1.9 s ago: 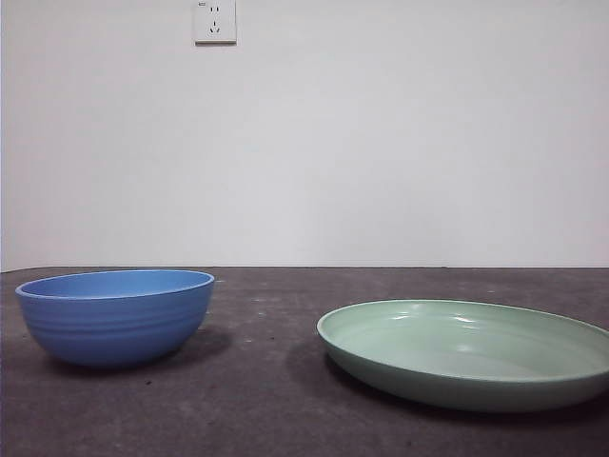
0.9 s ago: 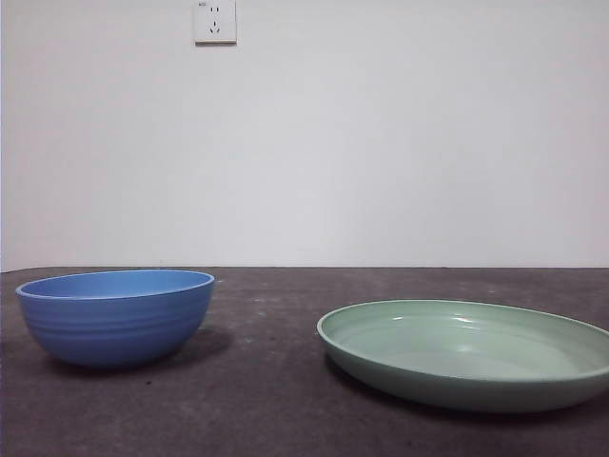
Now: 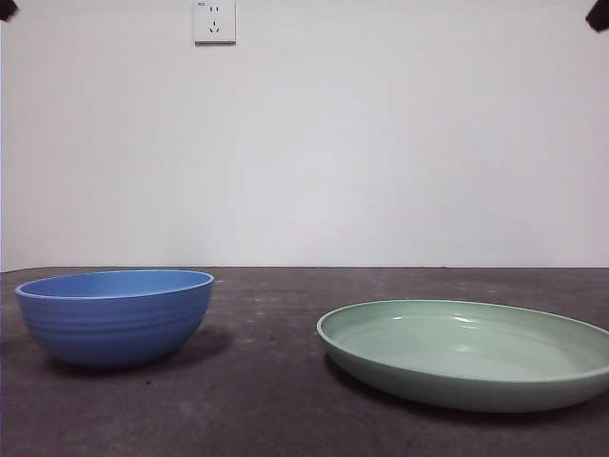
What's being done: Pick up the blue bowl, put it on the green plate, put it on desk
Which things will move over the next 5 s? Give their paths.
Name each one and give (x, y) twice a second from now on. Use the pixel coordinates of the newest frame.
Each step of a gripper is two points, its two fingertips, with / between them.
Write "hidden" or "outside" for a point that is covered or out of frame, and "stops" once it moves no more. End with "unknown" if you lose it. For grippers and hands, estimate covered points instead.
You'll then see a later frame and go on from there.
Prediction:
blue bowl: (114, 317) (114, 317) (114, 317) (114, 317) (114, 317) (114, 317) (103, 305) (282, 205) (449, 294) (457, 318) (459, 319)
left gripper: (16, 11)/(8, 20) (37, 36)/(9, 63) (61, 30)/(4, 60) (68, 54)/(0, 79) (71, 181)/(0, 203) (85, 289)/(0, 307) (41, 303)/(20, 308) (217, 207)/(207, 212) (369, 278)/(358, 281) (379, 286)/(359, 291) (397, 180)/(300, 197)
right gripper: (587, 20)/(597, 30) (581, 19)/(601, 46) outside outside outside outside outside outside outside outside outside

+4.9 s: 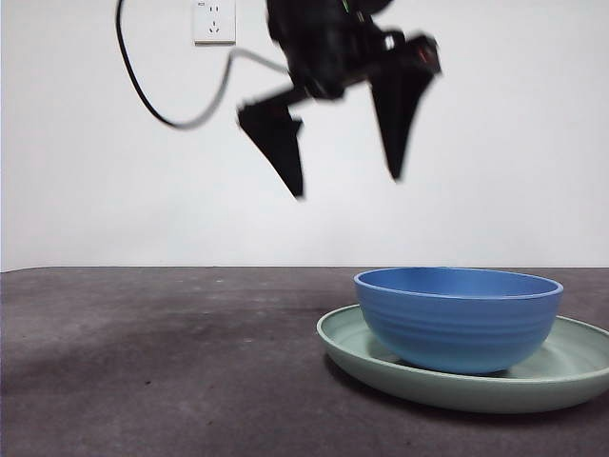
blue bowl: (459, 319) (459, 319) (459, 319) (459, 319) (459, 319) (459, 319) (461, 319) (428, 279) (309, 246) (272, 293) (274, 310)
green plate: (470, 355) (470, 355) (470, 355) (470, 355) (470, 355) (470, 355) (472, 356) (438, 314) (314, 280) (276, 327) (279, 344)
right gripper: outside outside outside outside (582, 249)/(607, 265) (562, 323)/(603, 335) (564, 339)/(592, 346) (535, 305)/(548, 308) (418, 267)/(430, 270) (381, 306)/(397, 308) (406, 227)/(443, 243)

